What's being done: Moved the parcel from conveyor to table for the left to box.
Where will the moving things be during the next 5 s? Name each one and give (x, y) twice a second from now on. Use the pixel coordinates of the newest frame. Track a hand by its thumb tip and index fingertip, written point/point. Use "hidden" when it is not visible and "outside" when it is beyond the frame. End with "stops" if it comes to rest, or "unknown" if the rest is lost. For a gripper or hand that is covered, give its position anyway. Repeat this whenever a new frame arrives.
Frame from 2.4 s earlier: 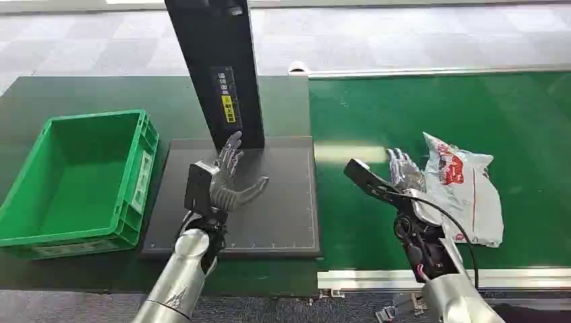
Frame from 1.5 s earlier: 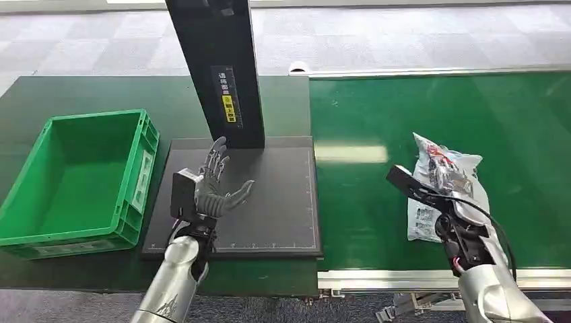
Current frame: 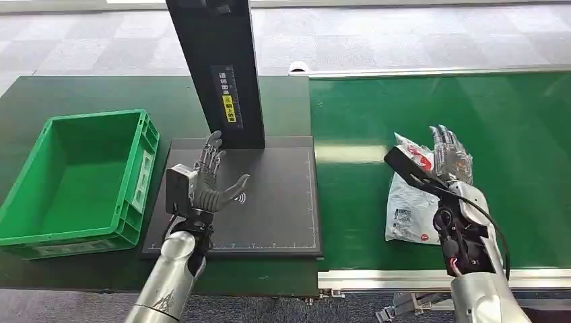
white parcel bag with red print: (429, 192) (421, 192) (414, 193) (409, 193) (404, 183) (423, 101) (328, 135) (285, 170) (262, 191) (269, 189) (280, 188)
left robot hand: (247, 176)/(219, 132) (250, 176)/(222, 133) (254, 178)/(227, 136) (256, 181)/(229, 139) (243, 179)/(213, 137) (190, 161)/(135, 120) (179, 150)/(118, 111) (192, 149)/(133, 105) (204, 150)/(149, 103) (215, 155)/(164, 108) (261, 161)/(221, 105)
right robot hand: (415, 165)/(433, 128) (412, 191)/(430, 152) (409, 214)/(423, 177) (408, 220)/(414, 190) (406, 190)/(411, 166) (413, 128)/(436, 109) (327, 158)/(330, 132) (284, 189)/(273, 163) (265, 201)/(249, 171) (281, 188)/(272, 142) (327, 163)/(360, 109)

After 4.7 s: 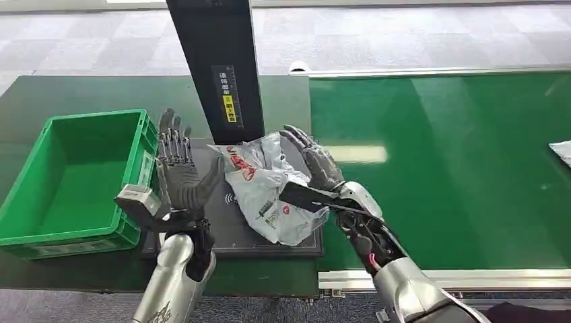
white parcel bag with red print: (272, 188) (280, 188) (280, 188) (280, 188) (281, 189) (281, 189) (269, 182) (216, 152) (157, 136) (120, 149) (112, 157)
white parcel bag with red line: (570, 161) (570, 165) (570, 169) (570, 172) (570, 175) (569, 178) (566, 180) (561, 182) (555, 183) (550, 184) (545, 185)
left robot hand: (219, 157)/(170, 110) (264, 163)/(226, 109) (270, 168)/(236, 117) (270, 177)/(238, 128) (281, 192)/(261, 150) (281, 196)/(274, 171) (264, 191)/(248, 172) (213, 164)/(186, 151) (163, 146)/(130, 138) (133, 145)/(98, 137) (125, 150)/(83, 126)
right robot hand: (287, 182)/(282, 131) (344, 155)/(380, 107) (385, 136)/(430, 103) (367, 128)/(398, 104) (345, 137)/(375, 108) (340, 144)/(375, 108) (348, 142)/(384, 107) (348, 140)/(384, 106) (347, 138)/(384, 103) (347, 139)/(384, 105) (345, 141)/(381, 107)

